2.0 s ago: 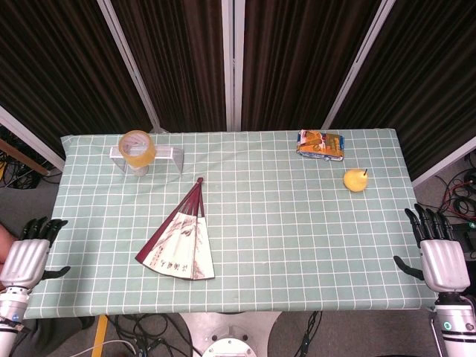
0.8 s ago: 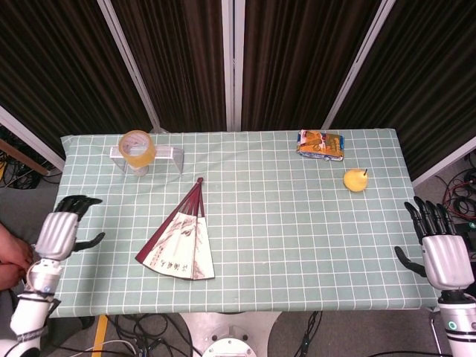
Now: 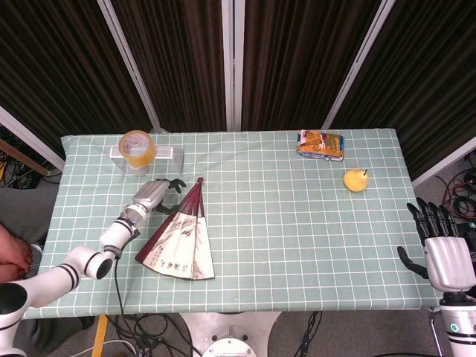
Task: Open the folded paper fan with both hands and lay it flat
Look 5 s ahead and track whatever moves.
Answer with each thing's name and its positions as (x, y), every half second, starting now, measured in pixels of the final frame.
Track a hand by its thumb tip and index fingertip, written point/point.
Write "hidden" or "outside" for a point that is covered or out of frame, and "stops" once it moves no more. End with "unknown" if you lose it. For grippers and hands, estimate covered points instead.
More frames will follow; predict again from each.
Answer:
paper folding fan with dark red ribs: (181, 239) (181, 239) (187, 249) (187, 249) (187, 249) (187, 250) (186, 249) (185, 248) (184, 248) (179, 240) (169, 219)
left robot hand: (179, 207)/(186, 186) (187, 201)/(194, 180) (205, 211)/(216, 189) (196, 216)/(200, 196) (204, 221)/(204, 204) (206, 224)/(206, 205) (203, 223)/(203, 204) (201, 220)/(201, 205) (196, 217)/(198, 206) (190, 209)/(191, 200) (182, 191)/(180, 184)
right robot hand: (399, 247)/(408, 204) (404, 251)/(414, 208) (404, 250)/(415, 208) (402, 250)/(412, 208) (407, 252)/(419, 209) (409, 252)/(422, 210) (410, 252)/(423, 210) (411, 251)/(423, 210) (412, 252)/(425, 210) (405, 248)/(415, 206) (371, 242)/(372, 199)

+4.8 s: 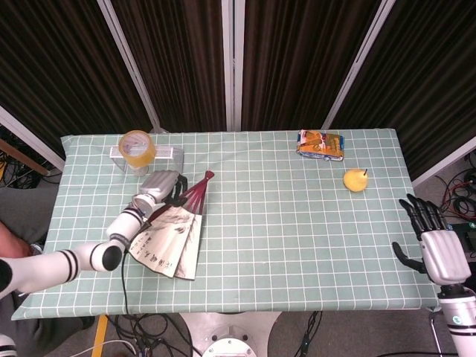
paper folding fan with dark red ribs: (173, 231) (164, 201) (181, 202) (195, 202) (194, 202) (197, 204) (201, 206) (207, 200) (214, 195) (217, 192) (217, 189)
left robot hand: (186, 199)/(185, 191) (176, 180)/(173, 174) (193, 185)/(190, 178) (206, 189)/(204, 181) (205, 190)/(202, 181) (205, 191)/(203, 182) (206, 192)/(203, 183) (199, 193)/(194, 186) (190, 193)/(184, 187) (181, 192)/(177, 185) (174, 195)/(176, 182)
right robot hand: (393, 242)/(399, 200) (337, 242)/(331, 198) (289, 228)/(279, 188) (248, 218)/(236, 181) (235, 215)/(228, 186) (229, 217)/(229, 190) (226, 216)/(229, 190) (233, 207)/(232, 187) (248, 199)/(245, 185) (264, 193)/(261, 181) (279, 188)/(275, 179)

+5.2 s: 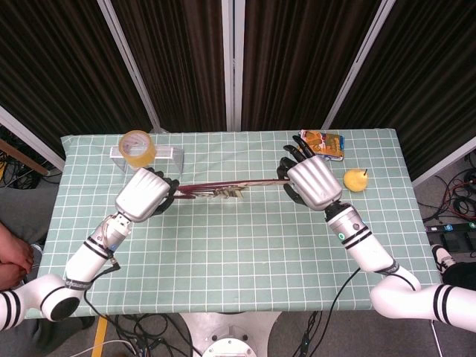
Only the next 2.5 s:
paper folding fan with dark red ribs: (216, 188) (217, 190) (225, 190) (250, 196) (260, 201) (260, 212)
left robot hand: (173, 197)/(178, 181) (177, 206)/(185, 195) (186, 213)/(197, 204) (190, 225)/(204, 205) (181, 236)/(205, 200) (160, 224)/(170, 182)
right robot hand: (285, 186)/(280, 178) (295, 186)/(289, 174) (302, 193)/(295, 179) (310, 202)/(300, 184) (326, 211)/(318, 191) (335, 229)/(327, 190)

